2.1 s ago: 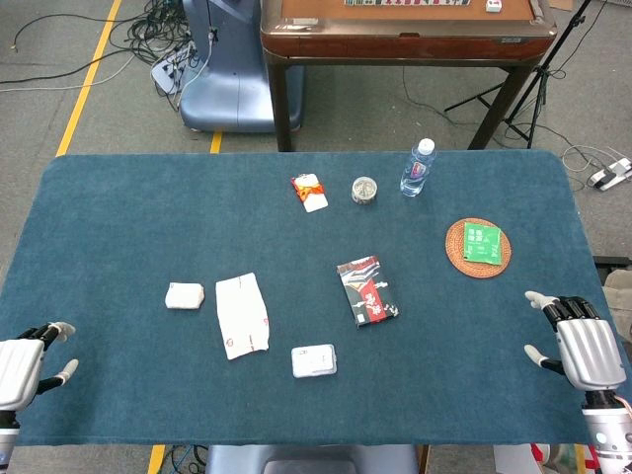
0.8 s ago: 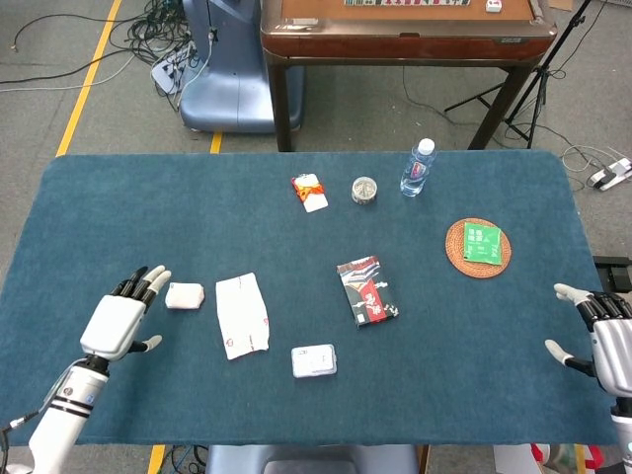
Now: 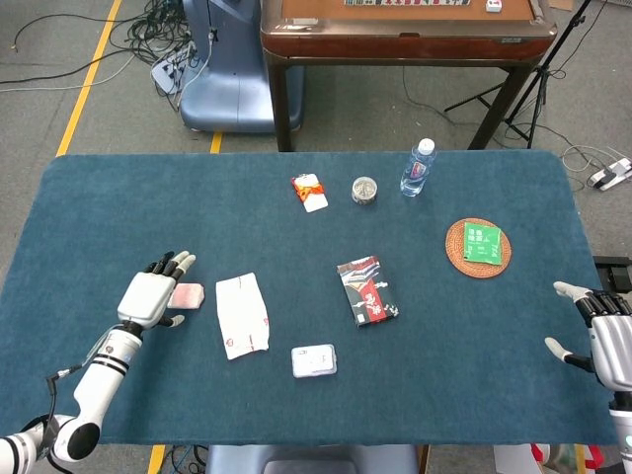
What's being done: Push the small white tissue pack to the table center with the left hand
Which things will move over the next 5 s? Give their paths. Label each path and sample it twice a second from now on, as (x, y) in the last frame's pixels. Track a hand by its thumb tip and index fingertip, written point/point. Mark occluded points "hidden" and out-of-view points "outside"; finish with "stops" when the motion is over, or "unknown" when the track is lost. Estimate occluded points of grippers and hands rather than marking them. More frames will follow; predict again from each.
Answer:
small white tissue pack: (185, 296) (185, 296) (184, 291) (178, 280) (175, 276) (175, 276) (175, 276) (182, 272) (194, 265) (204, 258) (209, 255)
left robot hand: (182, 318)/(194, 258) (191, 311)/(203, 252) (191, 301)/(199, 243) (187, 288)/(194, 230) (171, 285)/(177, 226) (152, 289)/(155, 230) (154, 288)/(157, 230) (166, 283)/(173, 225) (180, 277)/(190, 220) (192, 272)/(203, 216) (196, 267)/(207, 211)

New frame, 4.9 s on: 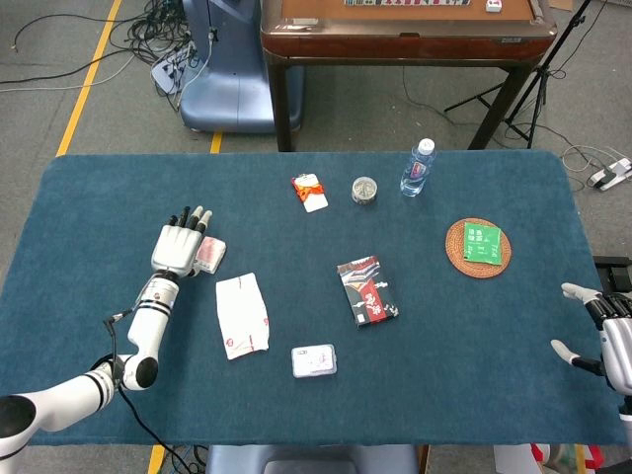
small white tissue pack: (209, 255) (209, 255) (211, 254) (224, 253) (239, 253) (250, 252) (256, 251) (256, 251) (256, 251) (257, 251) (264, 249)
left robot hand: (199, 268)/(209, 212) (187, 265)/(197, 208) (191, 260)/(199, 204) (210, 259)/(219, 205) (226, 260)/(238, 206) (241, 263)/(255, 208) (247, 264)/(262, 208) (232, 256)/(246, 200) (234, 256)/(249, 200) (244, 258)/(260, 202) (255, 258)/(272, 201)
right robot hand: (553, 343)/(563, 286) (552, 343)/(561, 287) (555, 341)/(566, 285) (558, 341)/(569, 284) (560, 341)/(572, 284) (562, 341)/(575, 284) (562, 342)/(575, 285) (563, 342)/(575, 285) (566, 341)/(579, 285) stops

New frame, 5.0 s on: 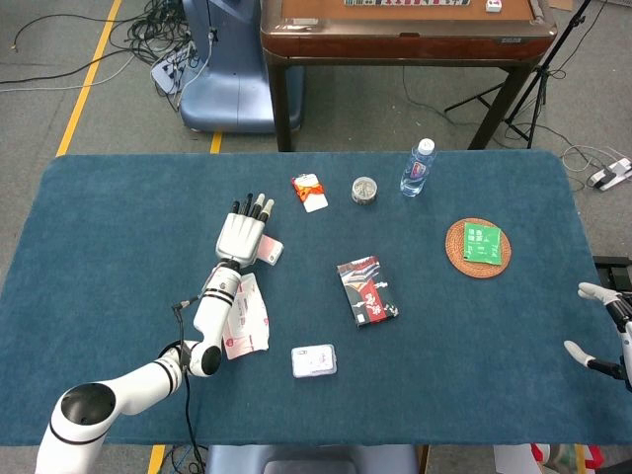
small white tissue pack: (264, 249) (264, 249) (264, 249) (264, 249) (264, 249) (265, 249) (274, 251) (287, 255) (296, 259) stops
left robot hand: (255, 258)/(272, 201) (239, 263)/(252, 208) (220, 270)/(226, 230) (219, 273)/(223, 238) (232, 274)/(235, 240) (240, 273)/(243, 239) (252, 275)/(256, 242) (264, 279)/(269, 247) (274, 282)/(279, 250) (279, 276)/(285, 242) (289, 278)/(295, 245)
right robot hand: (566, 343)/(580, 286) (558, 348)/(569, 290) (556, 348)/(566, 291) (561, 349)/(573, 292) (572, 349)/(587, 292) (571, 347)/(585, 290) (572, 347)/(587, 289) (573, 347)/(589, 289) (572, 347)/(587, 290) (576, 347)/(591, 289) (580, 346)/(596, 287)

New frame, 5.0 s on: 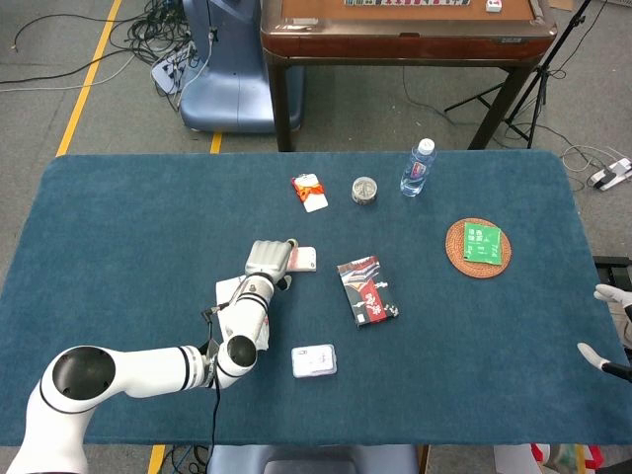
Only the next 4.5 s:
small white tissue pack: (298, 260) (299, 265) (301, 280) (300, 284) (300, 291) (295, 304) (293, 312) stops
left robot hand: (289, 278)/(295, 245) (292, 288)/(299, 255) (291, 304)/(301, 271) (292, 298)/(304, 265) (288, 307)/(300, 274) (280, 322)/(295, 287) (276, 329)/(295, 293) (261, 319)/(280, 276) (180, 323)/(193, 270) (116, 342)/(120, 291)

